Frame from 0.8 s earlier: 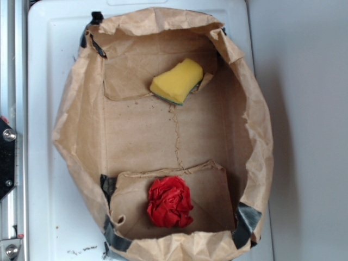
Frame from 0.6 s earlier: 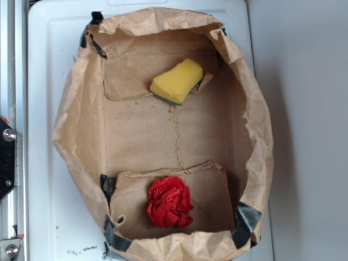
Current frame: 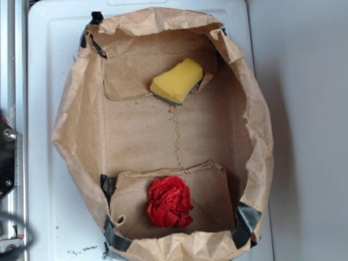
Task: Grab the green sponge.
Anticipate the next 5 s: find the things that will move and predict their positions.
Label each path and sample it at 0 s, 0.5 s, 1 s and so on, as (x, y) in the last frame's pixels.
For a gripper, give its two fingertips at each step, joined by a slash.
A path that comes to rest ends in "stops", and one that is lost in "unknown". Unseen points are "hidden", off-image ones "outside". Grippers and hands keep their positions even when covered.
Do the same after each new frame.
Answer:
black robot gripper: outside (99, 230)/(85, 130) (104, 195)/(88, 101) (109, 161)/(92, 71) (110, 154)/(92, 65) (117, 152)/(99, 64) (182, 144)/(165, 63) (248, 153)/(234, 74) (234, 154)/(220, 72) (205, 154)/(189, 72) (181, 145)/(163, 67)

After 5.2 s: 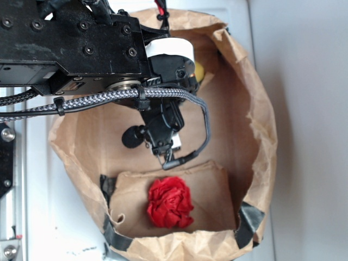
black robot gripper: (171, 140)/(153, 65) (177, 133)/(158, 63) (175, 129)/(154, 62) (173, 121)/(152, 57) (171, 113)/(150, 52) (179, 109)/(157, 55) (185, 106)/(163, 58) (189, 109)/(167, 64) (187, 109)/(171, 76) (182, 108)/(172, 83) (182, 111)/(170, 84)

